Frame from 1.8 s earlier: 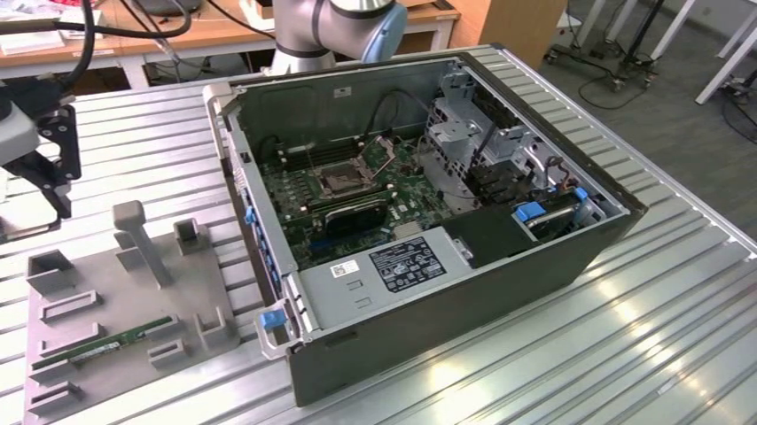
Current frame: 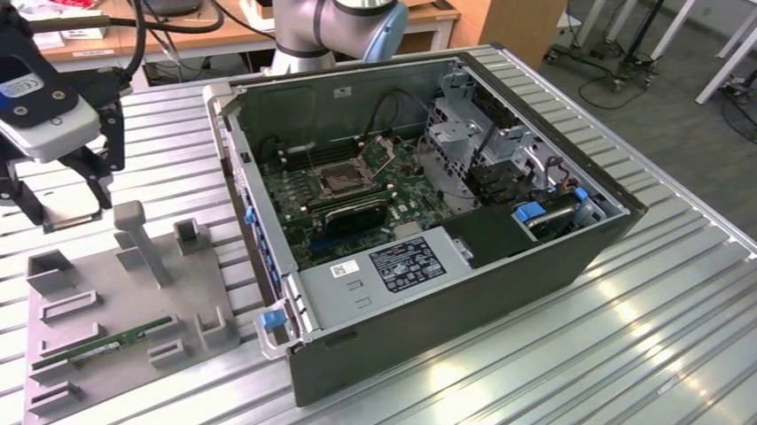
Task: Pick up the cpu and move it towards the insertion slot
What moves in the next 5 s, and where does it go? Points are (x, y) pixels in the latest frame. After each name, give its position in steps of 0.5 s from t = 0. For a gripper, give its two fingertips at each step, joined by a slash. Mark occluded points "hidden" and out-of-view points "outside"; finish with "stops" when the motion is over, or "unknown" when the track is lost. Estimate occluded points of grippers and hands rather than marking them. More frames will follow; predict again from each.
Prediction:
square silver CPU: (69, 205) (80, 203) (90, 201) (102, 198) (113, 196) (124, 193) (136, 190) (146, 188) (154, 187) stops
gripper: (180, 264)/(132, 278) (188, 262)/(142, 276) (197, 259)/(151, 273) (205, 257)/(160, 270) (214, 254)/(169, 268) (222, 252)/(179, 265) (231, 249)/(188, 262) (239, 247)/(197, 260) (246, 245)/(204, 258) stops

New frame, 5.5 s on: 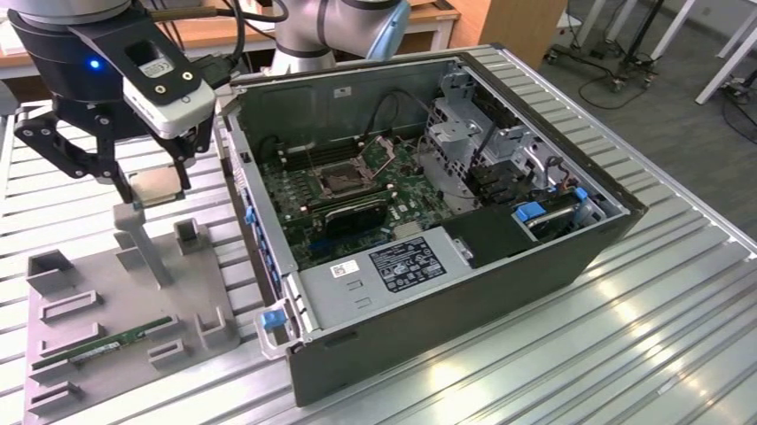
square silver CPU: (156, 185) (158, 185) (162, 183) (171, 181) (180, 179) (192, 177) (205, 175) (216, 173) (227, 170) (238, 168) (249, 165)
gripper: (247, 244)/(205, 257) (247, 244)/(205, 256) (251, 243)/(209, 255) (258, 241)/(217, 253) (267, 238)/(226, 250) (277, 235)/(237, 247) (286, 233)/(247, 244) (296, 230)/(258, 241) (306, 227)/(268, 239) (315, 225)/(278, 236) (324, 222)/(288, 233)

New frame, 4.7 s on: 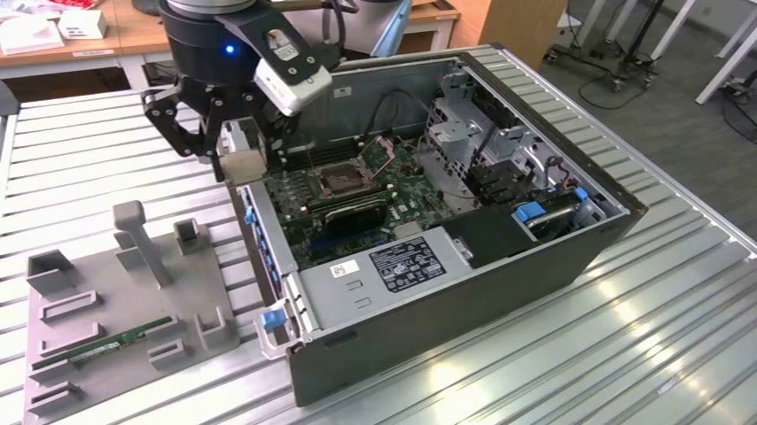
square silver CPU: (242, 166) (254, 164) (265, 162) (276, 159) (286, 156) (296, 154) (304, 153) (313, 151) (321, 149) (329, 147) (337, 146)
gripper: (318, 224)/(282, 235) (328, 221)/(292, 232) (336, 219)/(301, 229) (345, 216)/(310, 226) (354, 214)/(320, 224) (362, 211)/(328, 221) (369, 209)/(336, 219) (375, 207)/(343, 217) (383, 205)/(351, 215) (389, 204)/(357, 213) (395, 202)/(364, 211)

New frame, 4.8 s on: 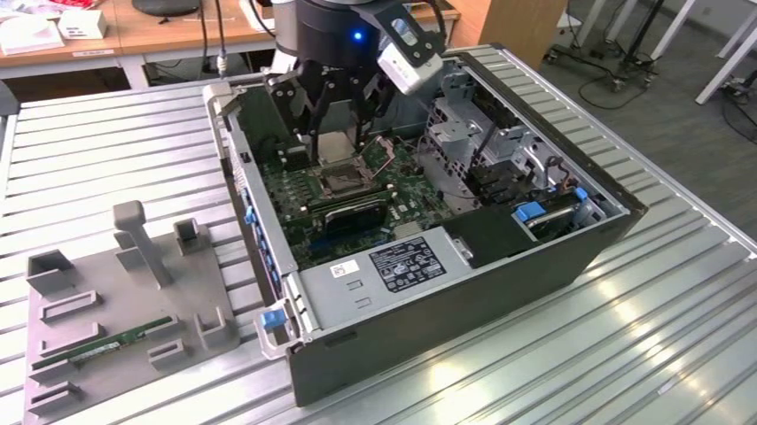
square silver CPU: (335, 146) (342, 145) (348, 144) (354, 143) (359, 142) (360, 142) (362, 141) (363, 141) (362, 140) (360, 138) (357, 134)
gripper: (393, 202)/(362, 212) (399, 201)/(368, 210) (404, 199)/(373, 209) (409, 198)/(379, 207) (413, 197)/(382, 206) (413, 197)/(383, 206) (415, 196)/(385, 205) (416, 196)/(386, 205) (416, 195)/(386, 204) (413, 192)/(383, 201) (410, 188)/(380, 197)

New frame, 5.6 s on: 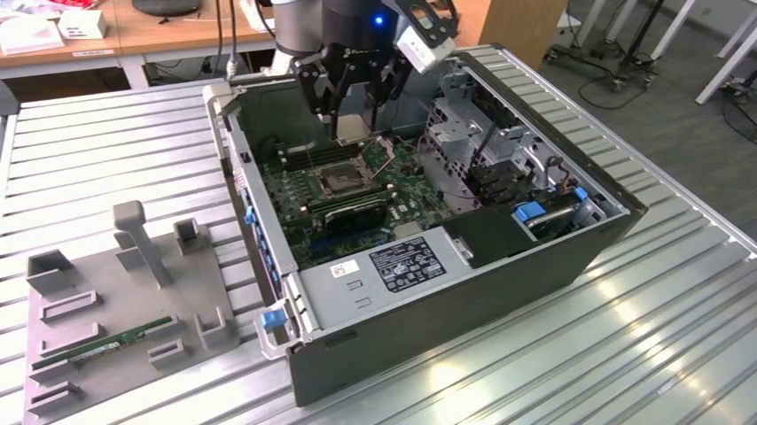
square silver CPU: (351, 127) (347, 122) (343, 117) (339, 111) (335, 106) (331, 102) (330, 99) (329, 98) (330, 100) stops
gripper: (405, 182)/(375, 190) (400, 176)/(371, 184) (395, 170)/(367, 178) (391, 164)/(362, 171) (386, 158)/(358, 165) stops

